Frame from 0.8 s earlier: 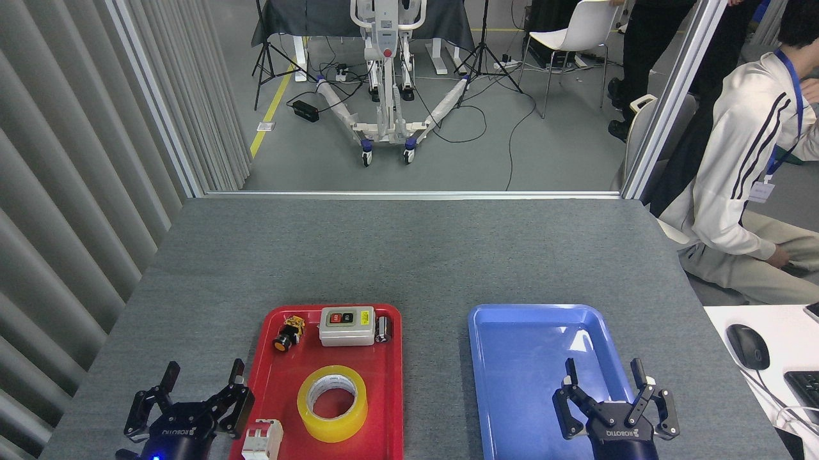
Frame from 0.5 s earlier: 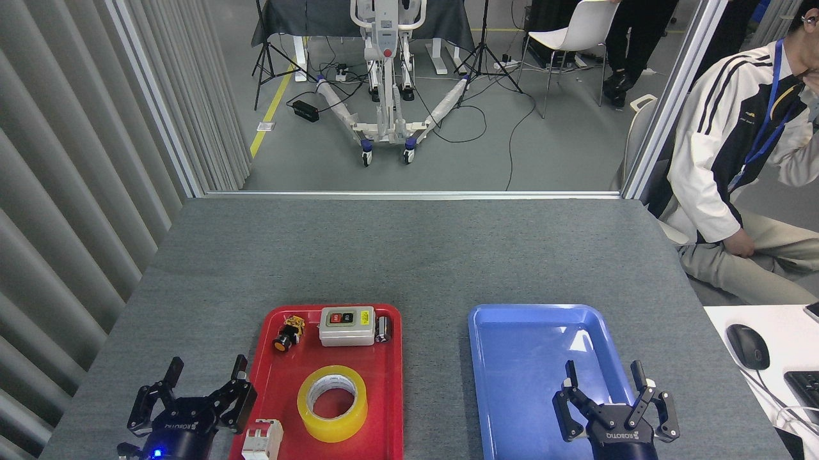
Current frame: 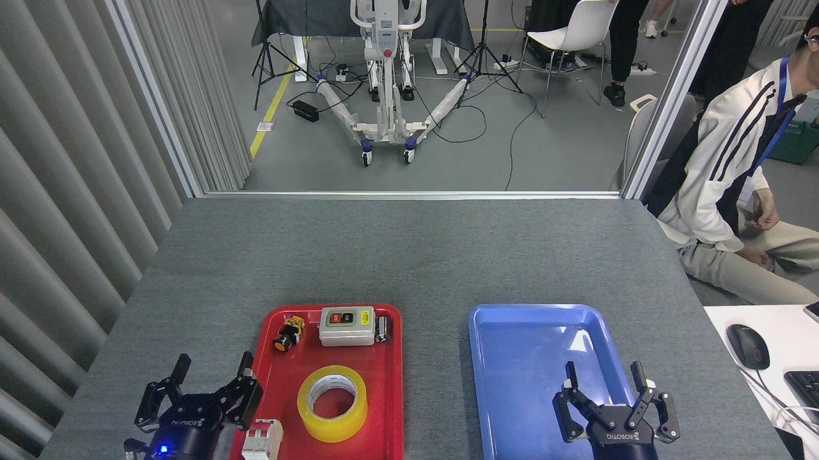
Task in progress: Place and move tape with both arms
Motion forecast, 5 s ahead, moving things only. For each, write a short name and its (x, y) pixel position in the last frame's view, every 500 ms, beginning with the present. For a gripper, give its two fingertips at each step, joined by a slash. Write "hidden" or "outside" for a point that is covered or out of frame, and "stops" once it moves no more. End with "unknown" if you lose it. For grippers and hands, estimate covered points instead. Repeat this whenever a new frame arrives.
yellow tape roll: (333, 404) (333, 404) (333, 404) (333, 404) (333, 404) (333, 404) (333, 404) (333, 404) (333, 404) (349, 399) (394, 342)
robot's left gripper: (192, 352)/(250, 351) (193, 353)/(250, 352) (194, 352)/(251, 351) (195, 350)/(252, 348) (217, 339)/(269, 349) (268, 334)/(306, 367) (271, 362)/(311, 389) (279, 371)/(320, 392) (292, 391)/(317, 399) (331, 390)/(331, 390) (381, 304)/(381, 304)
robot's right gripper: (630, 363)/(570, 364) (629, 367)/(569, 367) (626, 370)/(567, 370) (630, 368)/(570, 369) (627, 374)/(569, 373) (625, 375)/(567, 374) (625, 378)/(567, 377) (628, 381)/(570, 380) stops

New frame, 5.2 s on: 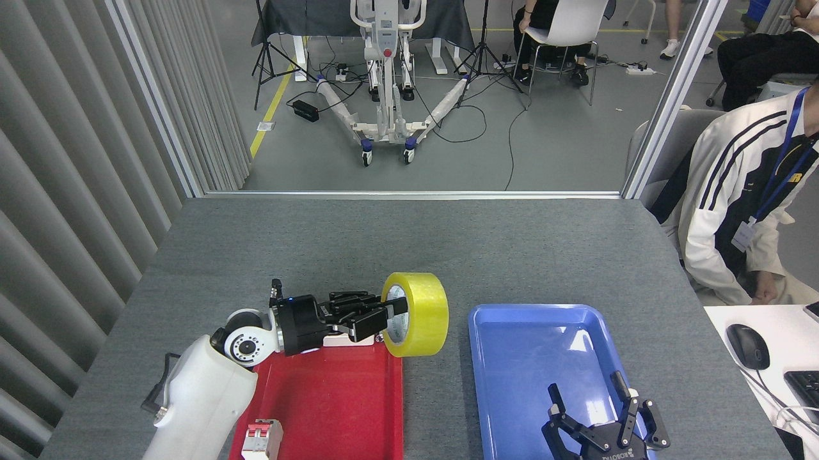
yellow tape roll: (415, 314) (459, 356) (475, 373) (489, 398) (488, 396) (583, 367) (622, 387) (592, 356) stops
robot's left gripper: (408, 302)/(408, 302) (449, 337)/(449, 337) (465, 351)/(465, 351) (480, 372)/(486, 385) (447, 337)/(472, 375) (298, 303)/(336, 318) (186, 346)/(243, 361) (173, 354)/(233, 366) (173, 357)/(233, 368) (165, 363)/(227, 370) (155, 378)/(218, 379)
robot's right gripper: (608, 372)/(551, 386) (546, 378)/(504, 421) (480, 397)/(448, 443) (447, 423)/(447, 423) (453, 423)/(453, 423) (533, 365)/(533, 365) (614, 381)/(564, 399) (613, 370)/(561, 386) (610, 352)/(556, 367) (610, 342)/(551, 349) (603, 356)/(545, 361)

